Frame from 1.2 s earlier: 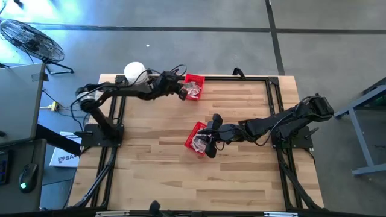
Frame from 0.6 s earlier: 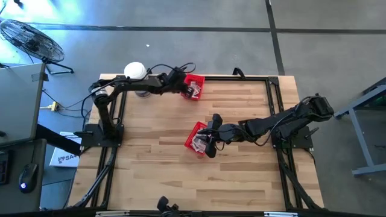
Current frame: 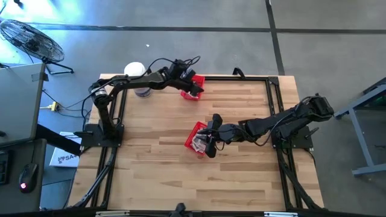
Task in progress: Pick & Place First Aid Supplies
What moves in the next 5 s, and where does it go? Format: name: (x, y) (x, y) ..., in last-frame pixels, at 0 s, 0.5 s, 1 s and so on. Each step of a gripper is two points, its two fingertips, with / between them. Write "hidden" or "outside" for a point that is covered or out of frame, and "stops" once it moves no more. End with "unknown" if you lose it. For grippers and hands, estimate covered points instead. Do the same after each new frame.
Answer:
robot's left gripper: (202, 89)/(204, 90) (201, 81)/(203, 82) (190, 93)/(191, 95) (167, 109)/(168, 111) (153, 113)/(154, 116) (151, 114)/(152, 116) (149, 111)/(150, 113) (150, 109)/(151, 111) (152, 113)/(153, 116) (151, 110)/(152, 113) (154, 115)/(155, 118)
robot's right gripper: (196, 137)/(197, 134) (196, 137)/(197, 134) (196, 137)/(197, 134) (196, 137)/(197, 134) (199, 130)/(200, 127) (209, 118)/(210, 115) (233, 118)/(234, 115) (243, 119)/(243, 117) stops

